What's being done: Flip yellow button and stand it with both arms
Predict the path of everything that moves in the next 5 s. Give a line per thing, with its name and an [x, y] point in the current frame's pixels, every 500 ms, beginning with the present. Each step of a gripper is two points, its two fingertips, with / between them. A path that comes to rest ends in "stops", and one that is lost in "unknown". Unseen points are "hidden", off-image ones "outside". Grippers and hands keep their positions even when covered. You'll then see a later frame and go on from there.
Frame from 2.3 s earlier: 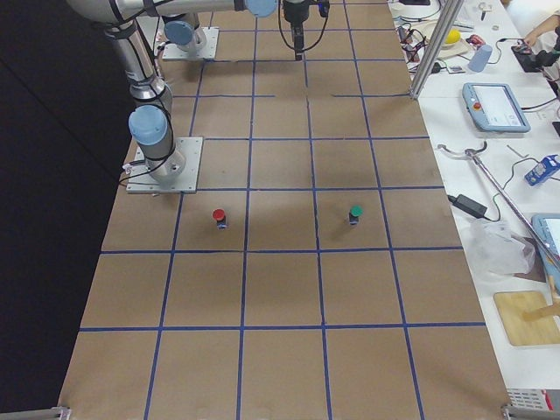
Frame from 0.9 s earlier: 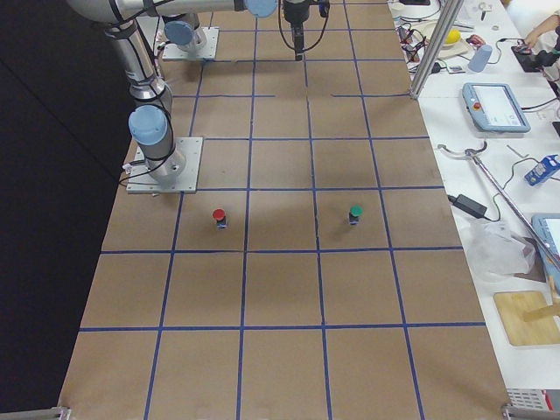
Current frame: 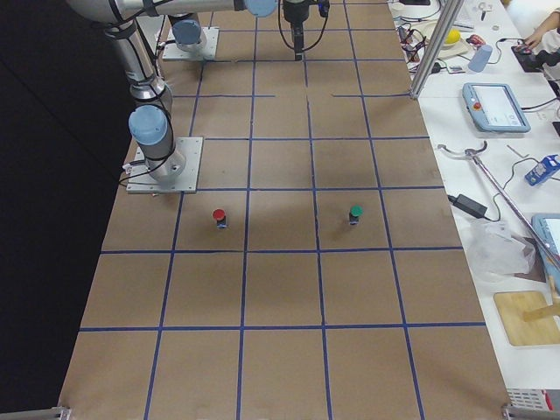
robot's left gripper: outside outside outside outside outside/[279, 2] outside/[282, 8] [288, 4]/[282, 11] [286, 8]/[283, 10] [292, 5]/[290, 7] [298, 1]/[299, 2] [303, 10]/[307, 7]
robot's right gripper: [296, 43]/[298, 60] [296, 43]/[298, 60] [296, 43]/[298, 60] [296, 43]/[298, 60] [296, 43]/[298, 60] [296, 43]/[298, 60] [296, 43]/[298, 60] [296, 43]/[298, 60] [297, 43]/[299, 61] [297, 52]/[294, 71] [292, 58]/[279, 82]

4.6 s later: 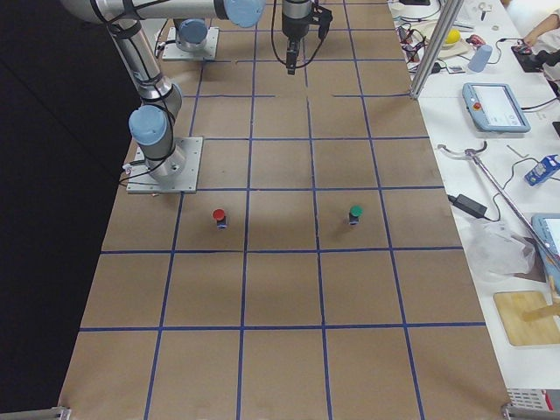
robot's left gripper: [298, 2]/[300, 2] [304, 11]/[309, 8] [306, 20]/[313, 15] [306, 22]/[313, 17] [303, 22]/[311, 17] [301, 22]/[309, 17] [301, 22]/[309, 16] [301, 21]/[308, 15] [297, 20]/[311, 10] [292, 20]/[314, 6] [297, 15]/[315, 7]
robot's right gripper: [296, 54]/[291, 74] [292, 56]/[278, 80] [304, 25]/[285, 49] [308, 14]/[288, 35] [315, 21]/[295, 41] [314, 14]/[296, 34] [310, 17]/[299, 30] [308, 20]/[302, 28] [308, 19]/[302, 28] [311, 20]/[304, 29] [307, 59]/[301, 68]

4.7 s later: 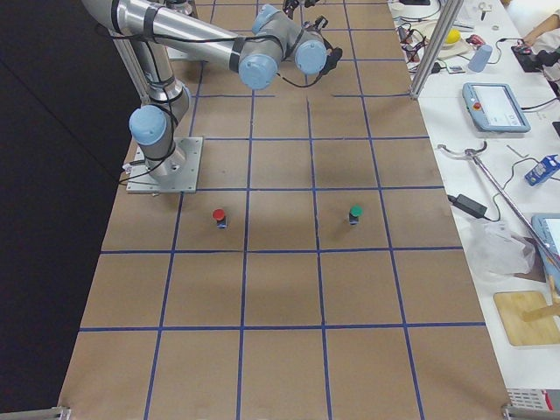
yellow push button: hidden hidden hidden [298, 179] [285, 204] [285, 208] [285, 211] stops
robot's left gripper: [293, 20]/[313, 7] [299, 13]/[315, 10] outside/[304, 6] outside outside stops
robot's right gripper: [313, 29]/[306, 37] [298, 86]/[293, 94] [293, 128]/[291, 135] [294, 178]/[295, 186] [282, 201]/[286, 209] [282, 207]/[287, 214] [282, 209]/[286, 218] [280, 204]/[291, 222] [292, 188]/[303, 211] [306, 141]/[316, 165] [310, 77]/[319, 98]

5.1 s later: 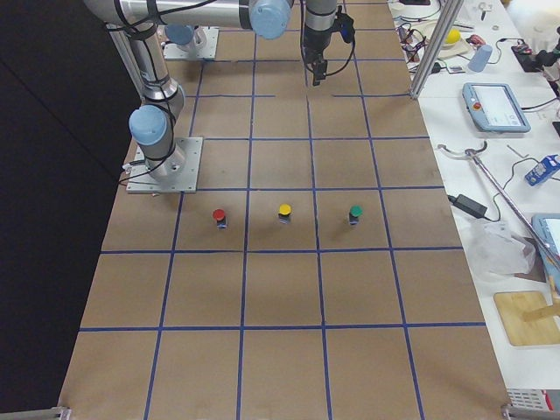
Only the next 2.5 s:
robot's right gripper: [309, 65]/[316, 85] [303, 50]/[307, 68] stops

